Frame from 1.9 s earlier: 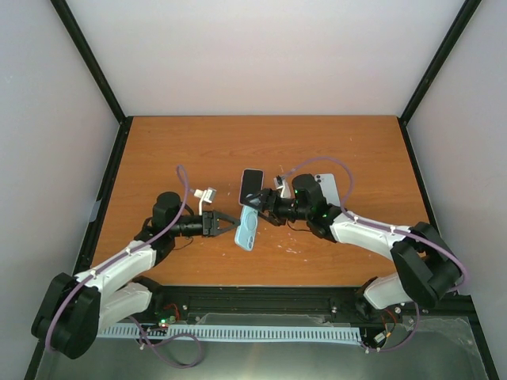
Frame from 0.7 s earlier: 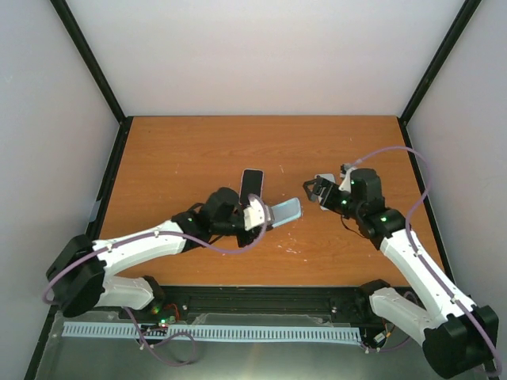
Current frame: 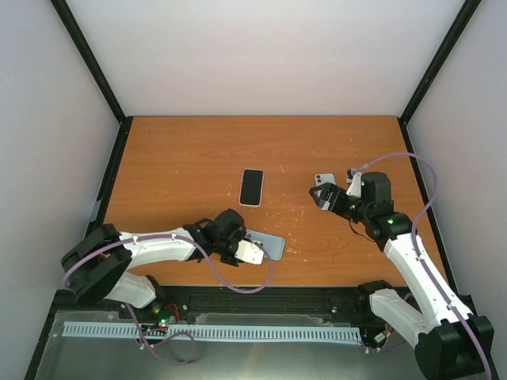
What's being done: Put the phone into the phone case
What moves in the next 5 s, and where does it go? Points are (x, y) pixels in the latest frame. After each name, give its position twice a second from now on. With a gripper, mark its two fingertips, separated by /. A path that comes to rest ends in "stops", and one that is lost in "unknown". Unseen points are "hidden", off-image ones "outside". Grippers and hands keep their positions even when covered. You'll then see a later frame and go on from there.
phone with pale blue back: (327, 192) (327, 192) (327, 192) (327, 192) (327, 192) (327, 192) (313, 196) (295, 201) (267, 213) (242, 223) (232, 227)
robot's left gripper: (254, 249)/(252, 254) (255, 200)/(266, 231) (237, 197)/(260, 204) (217, 208)/(234, 205) (217, 212)/(232, 207) (200, 206)/(213, 200) (197, 212)/(211, 204) (197, 213)/(209, 205) (203, 211)/(212, 204) (211, 207)/(217, 202) (215, 208)/(218, 206)
robot's right gripper: (311, 190)/(332, 200) (317, 181)/(343, 189) (321, 187)/(343, 188) (317, 192)/(341, 191) (317, 193)/(340, 192) (316, 192)/(337, 192) (317, 195)/(336, 195) (291, 206)/(310, 202) (258, 213)/(274, 201) (239, 234)/(251, 216) (226, 234)/(237, 214)

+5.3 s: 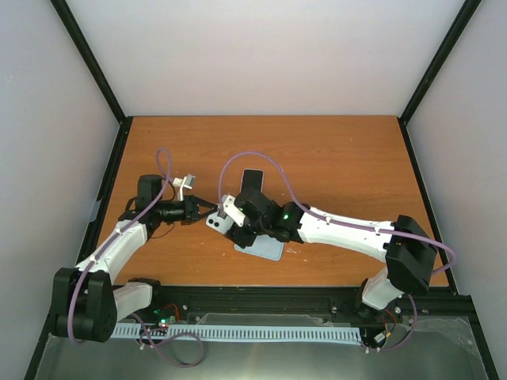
phone with pale blue back: (230, 227) (231, 226) (232, 225) (233, 225) (234, 225) (236, 225) (250, 213) (269, 205) (282, 202) stops
robot's left gripper: (216, 208)/(217, 208) (216, 211)/(216, 210) (215, 211)/(216, 210) (215, 212)/(215, 211) (215, 214)/(215, 212) (214, 220)/(215, 208) (208, 223)/(214, 209) (223, 235)/(228, 231) (236, 235)/(242, 234) (234, 237)/(239, 237) (232, 233)/(232, 233)
robot's right gripper: (226, 235)/(237, 215) (236, 249)/(243, 223) (237, 247)/(240, 229) (240, 240)/(243, 228) (241, 236)/(242, 229) (241, 235)/(242, 234) (260, 227)/(261, 225) (283, 207)/(285, 206) (288, 206)/(290, 205) stops

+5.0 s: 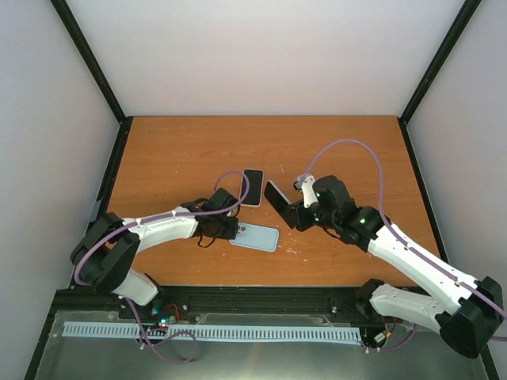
light blue phone case: (254, 237) (254, 241) (253, 249) (253, 250) (252, 249) (251, 248) (251, 248) (249, 248) (243, 249) (238, 250) (239, 251)
phone with pale blue back: (281, 204) (278, 220) (275, 238) (262, 241) (254, 246) (251, 247) (251, 247) (249, 247) (243, 248) (238, 250) (239, 251)
robot's left gripper: (232, 231)/(232, 231) (239, 218)/(239, 218) (237, 227)/(240, 231) (225, 205)/(243, 209) (225, 237)/(239, 234) (232, 242)/(245, 239) (225, 241)/(238, 237) (230, 245)/(239, 242) (232, 249)/(241, 244) (232, 255)/(242, 249) (236, 255)/(242, 253)
robot's right gripper: (287, 207)/(289, 207) (290, 221)/(291, 221) (284, 240)/(285, 240) (269, 241)/(270, 241) (257, 245)/(259, 244) (254, 249)/(257, 249) (251, 244)/(265, 239) (244, 249)/(259, 246) (242, 244)/(254, 247) (238, 239)/(246, 244) (241, 241)/(248, 244)

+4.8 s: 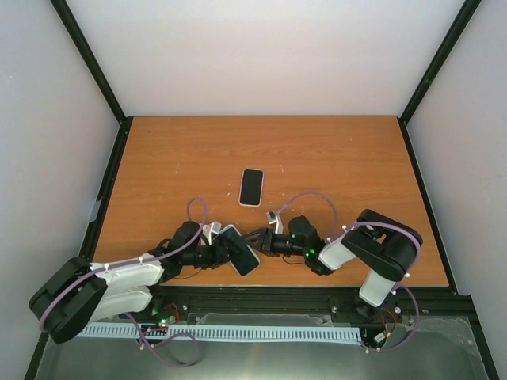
light blue phone case: (238, 250) (240, 253) (240, 251) (239, 244) (240, 241) (242, 248) (249, 256) stops
phone with pale blue back: (238, 250) (240, 253) (240, 251) (239, 244) (240, 241) (242, 248) (247, 256) stops
robot's left gripper: (234, 256)/(242, 252) (242, 250)/(245, 249) (244, 244)/(245, 243) (242, 234)/(242, 233) (245, 234)/(245, 230) (238, 242)/(243, 236) (232, 244)/(242, 238) (233, 250)/(243, 245) stops
robot's right gripper: (240, 239)/(246, 243) (244, 248)/(249, 250) (250, 247)/(251, 246) (252, 248)/(253, 249) (250, 248)/(250, 249) (252, 253)/(253, 256) (255, 258)/(257, 261) (253, 257)/(256, 262) (248, 255)/(251, 259) stops

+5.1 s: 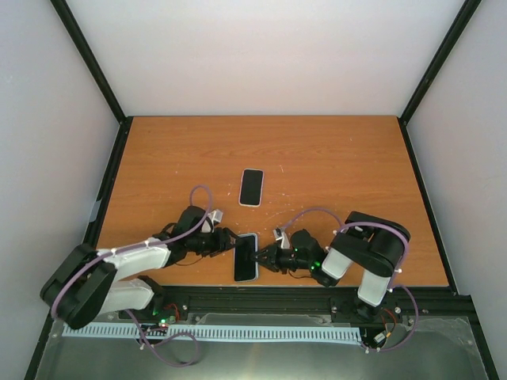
light blue phone case: (246, 257) (250, 255) (254, 253) (254, 253) (254, 253) (254, 253) (255, 252) (257, 252) stops
phone with pale blue back: (246, 257) (250, 255) (254, 253) (254, 253) (254, 253) (254, 253) (255, 252) (257, 252) stops
robot's left gripper: (232, 246)/(242, 241) (239, 260)/(248, 259) (237, 260)/(247, 259) (238, 223)/(249, 220) (247, 222)/(257, 220) (250, 226)/(259, 225) (251, 227)/(260, 226) (253, 227)/(261, 227) (253, 228)/(261, 227) (249, 226)/(257, 225) (243, 233)/(253, 231)
robot's right gripper: (250, 257)/(252, 258) (259, 251)/(260, 254) (262, 245)/(267, 253) (257, 257)/(281, 255) (250, 284)/(275, 268) (254, 281)/(279, 265) (255, 276)/(276, 262) (257, 275)/(272, 265) (264, 272)/(275, 266) (266, 270)/(277, 264) (269, 255)/(284, 252)

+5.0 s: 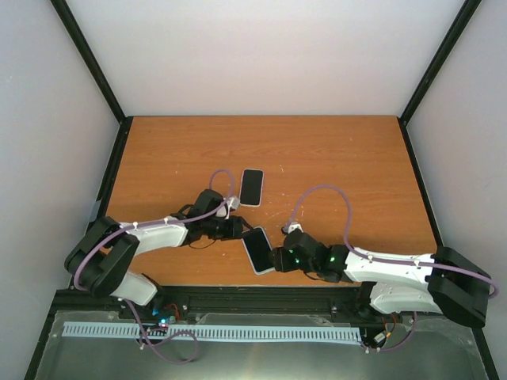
light blue phone case: (258, 250) (258, 250) (255, 250) (251, 248) (248, 246) (244, 244) (244, 244) (242, 248) (243, 253) stops
phone with pale blue back: (258, 250) (258, 250) (255, 250) (251, 248) (247, 246) (244, 244) (243, 244) (241, 248) (243, 253) stops
robot's left gripper: (243, 232)/(253, 231) (241, 250)/(249, 248) (244, 253)/(248, 251) (239, 251)/(245, 249) (236, 250)/(242, 248) (234, 249)/(241, 247) (233, 249)/(240, 247) (231, 251)/(240, 249) (231, 253)/(238, 251) (232, 254)/(237, 252) (229, 251)/(238, 248)
robot's right gripper: (269, 255)/(284, 252) (260, 249)/(274, 249) (254, 244)/(265, 246) (251, 241)/(259, 245) (248, 237)/(255, 243) (247, 236)/(252, 241) (245, 237)/(252, 241) (244, 245)/(251, 249) (246, 255)/(255, 258) (243, 250)/(254, 253) (242, 252)/(250, 257)

